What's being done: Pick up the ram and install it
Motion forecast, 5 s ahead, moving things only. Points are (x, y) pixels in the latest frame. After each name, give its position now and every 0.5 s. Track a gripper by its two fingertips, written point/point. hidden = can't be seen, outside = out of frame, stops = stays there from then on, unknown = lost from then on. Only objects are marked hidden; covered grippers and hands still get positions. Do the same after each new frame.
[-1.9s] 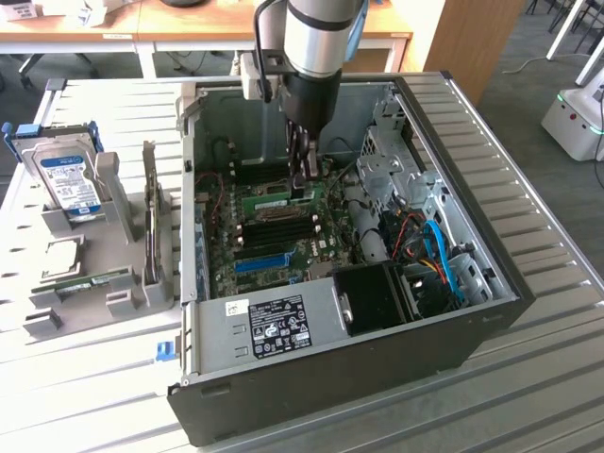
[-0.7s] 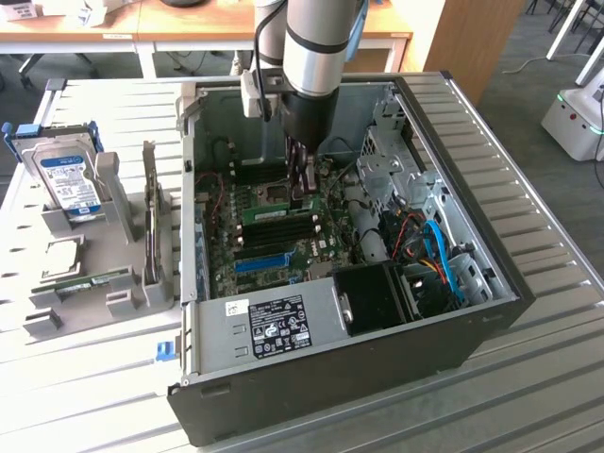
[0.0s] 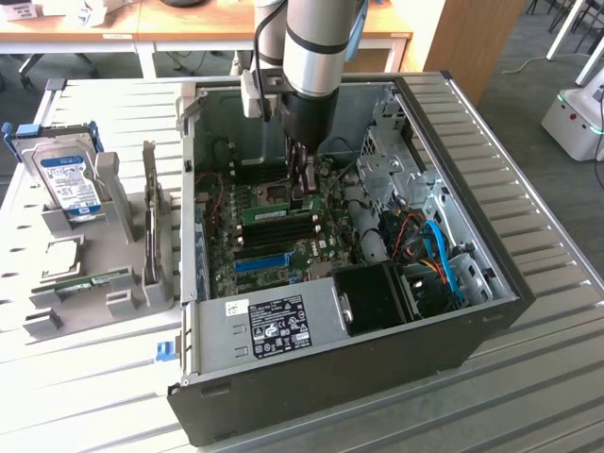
green RAM stick: (280, 211) (280, 211) (280, 211) (282, 211) (282, 212) (282, 212) (282, 216) (282, 219) (281, 223) stops
robot gripper: (296, 209)/(295, 205) (296, 209)/(295, 205) (296, 210)/(295, 206) (298, 210)/(297, 206) (298, 210)/(298, 206) (298, 210)/(298, 207) (298, 214)/(298, 210) (298, 218)/(298, 214) (297, 221)/(297, 217) stops

